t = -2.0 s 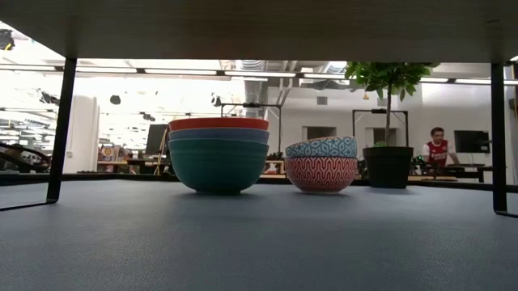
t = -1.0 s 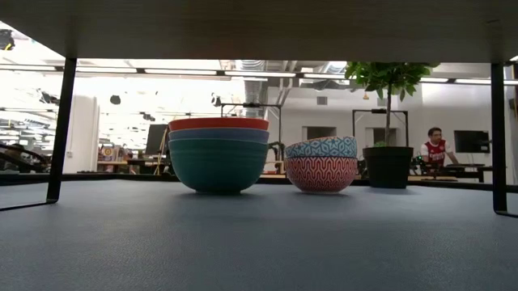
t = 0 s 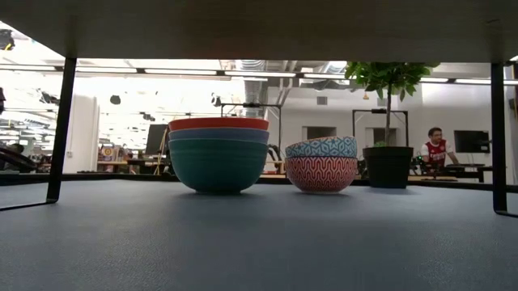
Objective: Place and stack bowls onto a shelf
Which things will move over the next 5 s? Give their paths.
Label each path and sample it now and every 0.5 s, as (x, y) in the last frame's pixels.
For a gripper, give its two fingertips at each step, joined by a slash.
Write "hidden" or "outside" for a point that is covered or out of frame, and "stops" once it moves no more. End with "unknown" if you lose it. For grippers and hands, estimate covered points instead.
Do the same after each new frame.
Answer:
black robot gripper: outside outside (323, 113)/(333, 106) (324, 124)/(332, 119) (323, 129)/(331, 125) (322, 135)/(329, 131) (321, 147)/(318, 143) stops

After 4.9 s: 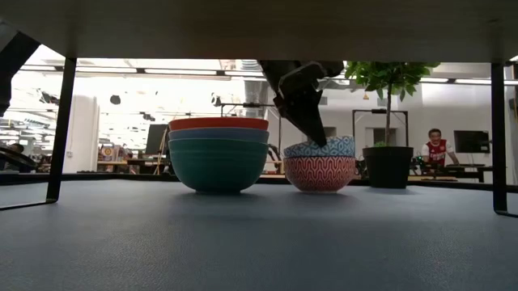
black robot gripper: (323, 145)/(321, 143) (322, 146)/(321, 144) (324, 148)/(322, 145) (321, 159)/(319, 156) (325, 151)/(323, 149) (324, 150)/(322, 148) (325, 141)/(324, 139) outside outside outside outside

